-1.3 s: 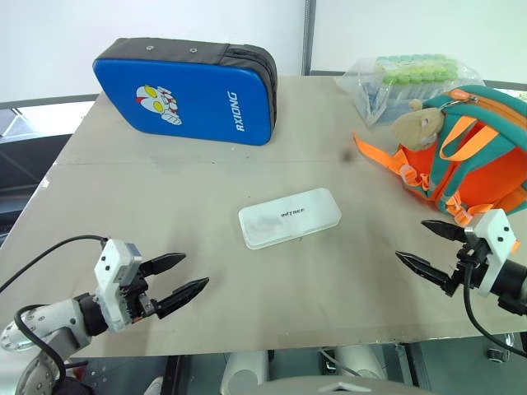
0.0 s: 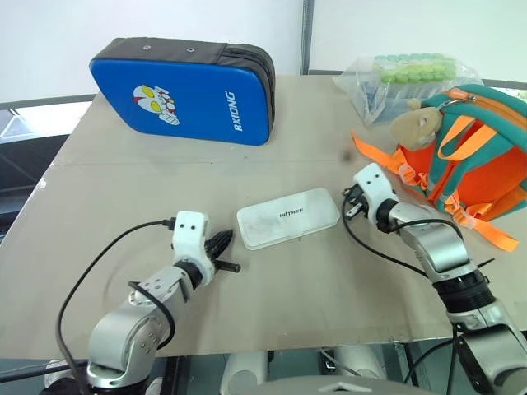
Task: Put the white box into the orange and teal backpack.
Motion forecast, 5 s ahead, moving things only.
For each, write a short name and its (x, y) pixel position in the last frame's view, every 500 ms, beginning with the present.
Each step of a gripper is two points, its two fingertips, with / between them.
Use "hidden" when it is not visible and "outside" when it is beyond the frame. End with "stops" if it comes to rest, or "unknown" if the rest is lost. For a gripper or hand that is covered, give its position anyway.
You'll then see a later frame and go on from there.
white flat box: (289, 218) (292, 224) (296, 231) (292, 228) (290, 225) (290, 195) (283, 171) (252, 140) (215, 128) (199, 140) (194, 156)
orange and teal backpack: (471, 153) (471, 153) (471, 153) (471, 153) (471, 153) (471, 153) (472, 150) (444, 140) (373, 159) (339, 171) (341, 166)
beige plush zipper charm: (417, 128) (417, 128) (417, 128) (417, 128) (417, 128) (417, 128) (420, 119) (385, 101) (338, 161) (326, 200) (331, 190)
left gripper: (231, 230)/(233, 232) (232, 229)/(234, 230) (227, 231)/(230, 229) (253, 234)/(258, 230) (276, 232)/(281, 228) (275, 204)/(279, 200) (272, 181)/(275, 177) (246, 153)/(248, 148) (210, 144)/(213, 139) (192, 159)/(195, 153) (183, 177)/(186, 171)
right gripper: (344, 192)/(342, 194) (346, 205)/(343, 208) (357, 215)/(354, 218) (347, 222)/(345, 225) (347, 219)/(344, 223) (443, 180)/(413, 187) (460, 148)/(435, 154) (403, 113)/(395, 114) (360, 152)/(355, 153) (350, 181)/(345, 183) (355, 167)/(350, 169)

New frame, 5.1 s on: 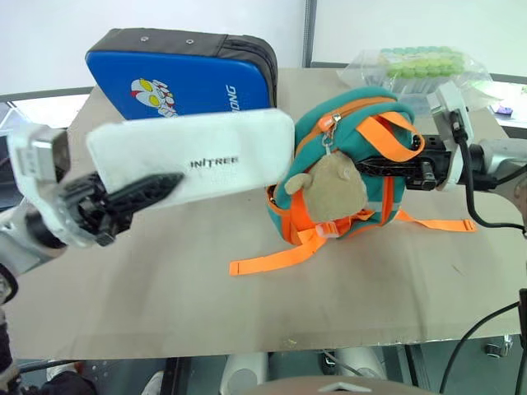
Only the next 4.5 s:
white flat box: (193, 160) (263, 144) hidden hidden hidden hidden hidden hidden hidden hidden
orange and teal backpack: (341, 165) (344, 171) (342, 177) (337, 168) (336, 164) (337, 157) (340, 155) (344, 157) (350, 158) (353, 158)
beige plush zipper charm: (332, 188) (305, 180) (285, 188) (291, 175) (303, 168) (258, 144) (253, 207) (253, 190) (256, 183) (258, 180)
left gripper: (181, 180)/(184, 174) (255, 168)/(258, 171) (296, 158)/(301, 165) (267, 165)/(272, 176) (293, 172)/(300, 177) (248, 152)/(253, 148) (246, 216)/(249, 212) (249, 199)/(254, 198) (239, 187)/(256, 198) (230, 194)/(254, 214)
right gripper: (356, 165)/(351, 166) (347, 179)/(341, 182) (341, 189)/(335, 193) (332, 174)/(326, 176) (334, 167)/(329, 169) (356, 125)/(351, 122) (367, 113)/(363, 110) (355, 146)/(349, 147) (380, 165)/(360, 187) (399, 181)/(377, 216)

